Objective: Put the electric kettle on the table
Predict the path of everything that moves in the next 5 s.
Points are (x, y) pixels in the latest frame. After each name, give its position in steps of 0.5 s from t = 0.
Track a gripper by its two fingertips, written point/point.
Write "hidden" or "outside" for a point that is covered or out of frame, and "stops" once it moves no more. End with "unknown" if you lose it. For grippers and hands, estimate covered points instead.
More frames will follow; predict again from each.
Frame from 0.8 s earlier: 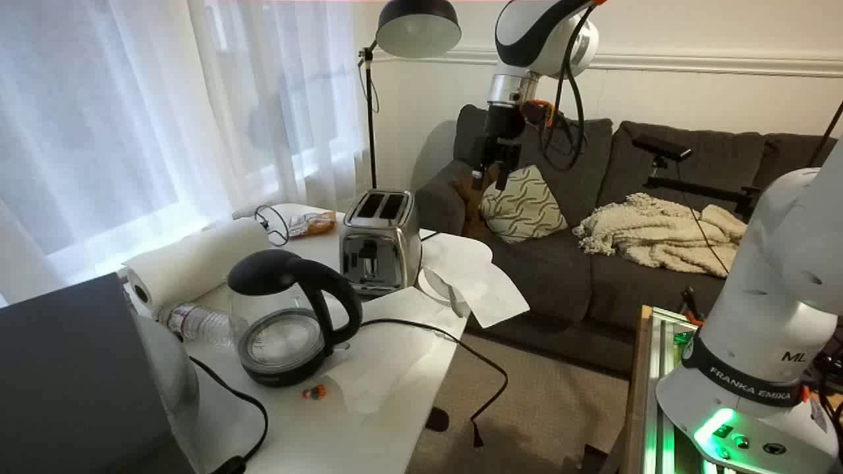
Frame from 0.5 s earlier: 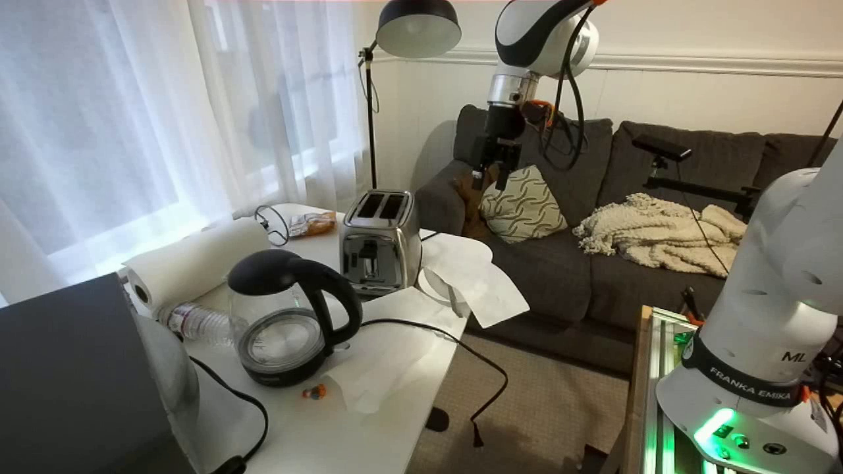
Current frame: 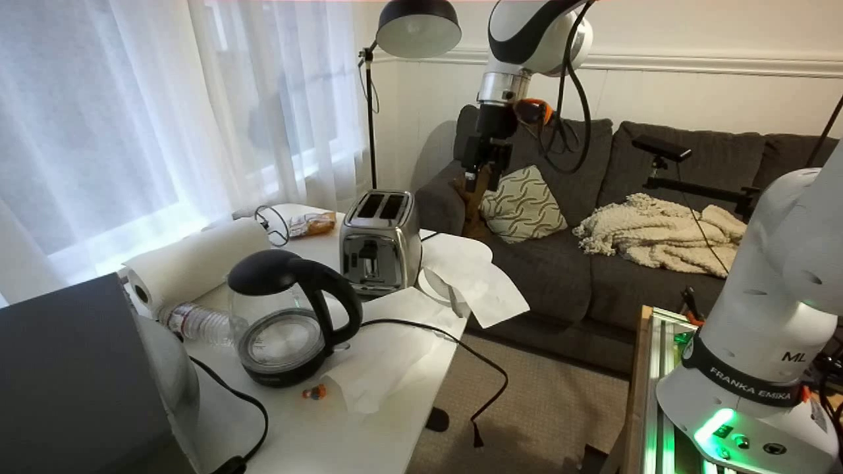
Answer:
gripper: (492, 190)/(471, 192) (453, 184)/(439, 189) (433, 212)/(439, 225) (431, 215)/(440, 228) (413, 225)/(425, 244) (383, 243)/(394, 272) (351, 252)/(358, 283) (338, 259)/(340, 294) (328, 270)/(325, 295) (318, 277)/(314, 295) (314, 278)/(309, 296)

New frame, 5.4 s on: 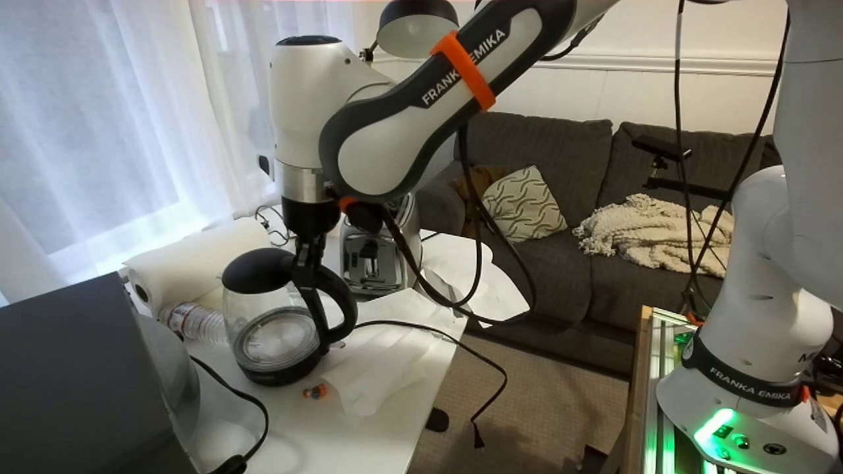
glass electric kettle with black handle: (282, 316) (289, 289) (289, 269) (288, 250) (280, 246) (267, 259) (261, 265) (252, 272) stops
round black kettle base: (282, 357) (296, 343) stops
gripper: (314, 276)/(309, 294) (304, 250)/(296, 265) (293, 230)/(284, 243) (291, 200)/(280, 212) (290, 214)/(275, 224) (272, 226)/(256, 237) (268, 232)/(253, 244) (270, 252)/(254, 263) (277, 246)/(254, 263) (260, 239)/(233, 268) (313, 230)/(291, 252)

